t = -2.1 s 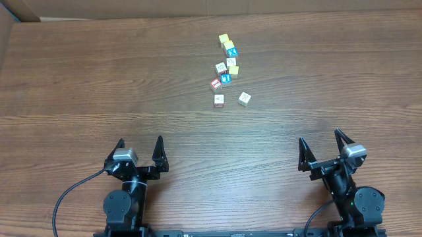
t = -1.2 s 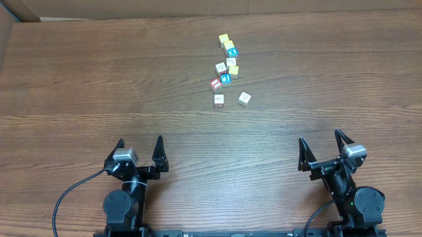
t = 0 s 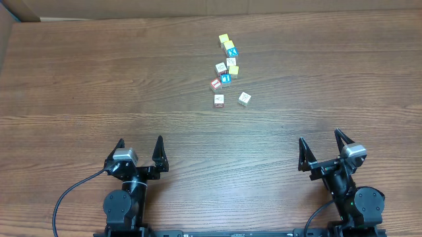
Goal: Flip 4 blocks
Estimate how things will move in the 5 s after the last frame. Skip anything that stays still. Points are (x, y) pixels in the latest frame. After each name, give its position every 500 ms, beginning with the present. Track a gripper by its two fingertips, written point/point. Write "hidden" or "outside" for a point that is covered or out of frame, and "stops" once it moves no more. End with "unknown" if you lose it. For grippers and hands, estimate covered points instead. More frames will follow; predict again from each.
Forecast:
robot's left gripper: (125, 141)/(158, 138) (125, 141)/(158, 138) (125, 141)/(158, 138) (125, 141)/(158, 138) (125, 141)/(158, 138) (125, 141)/(158, 138) (125, 141)/(158, 138) (127, 140)/(160, 138) (129, 139)/(164, 142) (115, 129)/(156, 136) (115, 106)/(157, 109)
robot's right gripper: (301, 139)/(334, 130) (301, 139)/(334, 130) (301, 139)/(334, 130) (301, 139)/(334, 130) (301, 139)/(334, 130) (301, 139)/(334, 130) (301, 139)/(334, 130) (300, 139)/(333, 130) (301, 139)/(333, 130) (317, 137)/(355, 124) (317, 95)/(356, 94)

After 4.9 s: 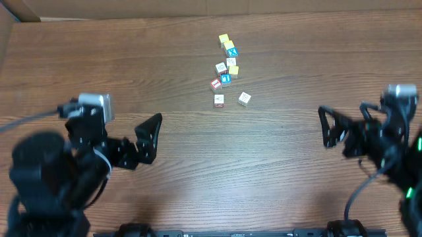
white block with green side: (245, 99) (245, 99) (245, 99) (245, 99) hidden (249, 107) (246, 113) (234, 134) (230, 148) (230, 152) (229, 151)
robot's left gripper: (113, 109)/(156, 114) (141, 99)/(165, 97) (156, 104)/(168, 101) (152, 111)/(181, 103) stops
robot's right gripper: (320, 105)/(358, 102) (282, 70)/(308, 76) (256, 87)/(273, 92) (238, 95)/(255, 100) (237, 92)/(252, 98) (244, 101)/(250, 103) (243, 104)/(250, 106) (226, 140)/(233, 140) (222, 139)/(243, 141) (223, 143)/(243, 144) (222, 154)/(234, 154)

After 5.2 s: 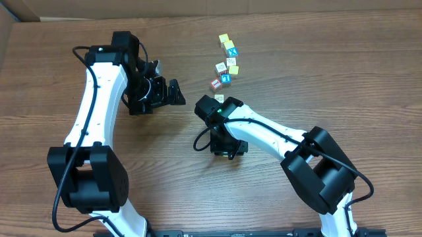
white block with green side: (229, 151) (235, 147) (237, 144) (230, 142) (222, 140) hidden hidden hidden hidden (228, 136) (228, 136)
robot's right gripper: (224, 152)/(234, 152) (225, 140)/(233, 140) (237, 138)/(245, 138) (222, 139)/(249, 140) (212, 140)/(235, 139) (216, 143)/(230, 142) (226, 137)/(235, 137) (225, 139)/(234, 138) (219, 138)/(239, 137) (206, 99)/(230, 97) (210, 97)/(228, 96)

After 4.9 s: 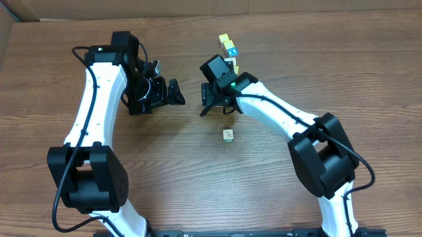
white block with red side: (219, 101) hidden hidden hidden hidden (247, 145) (248, 145) hidden hidden hidden (237, 136)
robot's right gripper: (208, 96)/(229, 95) (214, 100)/(226, 100) (221, 98)/(229, 97) (241, 113)/(250, 113) (246, 133)/(254, 134) (239, 137)/(256, 139) (240, 143)/(257, 145) (242, 146)/(251, 147) (238, 137)/(248, 139) (235, 134)/(247, 136) (227, 132)/(243, 134)

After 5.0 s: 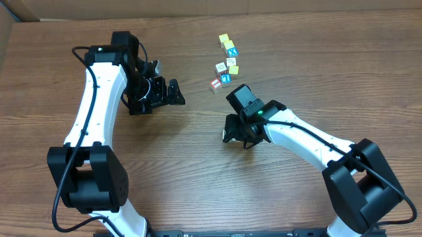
robot's left gripper: (154, 112)/(182, 103) (154, 112)/(182, 103) (154, 112)/(182, 103) (155, 101)/(182, 93) (164, 101)/(187, 92) (189, 89)/(213, 86) (196, 86)/(220, 83) (194, 78)/(214, 77) (211, 77)/(227, 77) (209, 74)/(226, 76) (211, 85)/(222, 88)
robot's right gripper: (226, 132)/(243, 134) (225, 132)/(246, 133) (269, 94)/(298, 105) (290, 88)/(318, 102) stops

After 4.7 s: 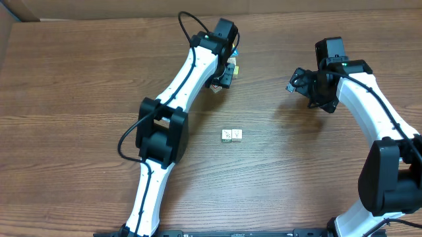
red letter I block: (216, 86) (216, 86) (212, 94) (213, 99) (212, 100) (212, 99) (212, 99) (211, 98) (210, 98) (212, 99) (214, 96)
robot's left gripper: (210, 80)/(225, 83) (209, 84)/(222, 87) (208, 90)/(215, 92) (209, 93)/(227, 97) (207, 98)/(216, 100) (204, 95)/(221, 100) (205, 96)/(218, 104) (208, 91)/(217, 98) (208, 96)/(215, 99) (207, 100)/(217, 102) (211, 101)/(216, 101)

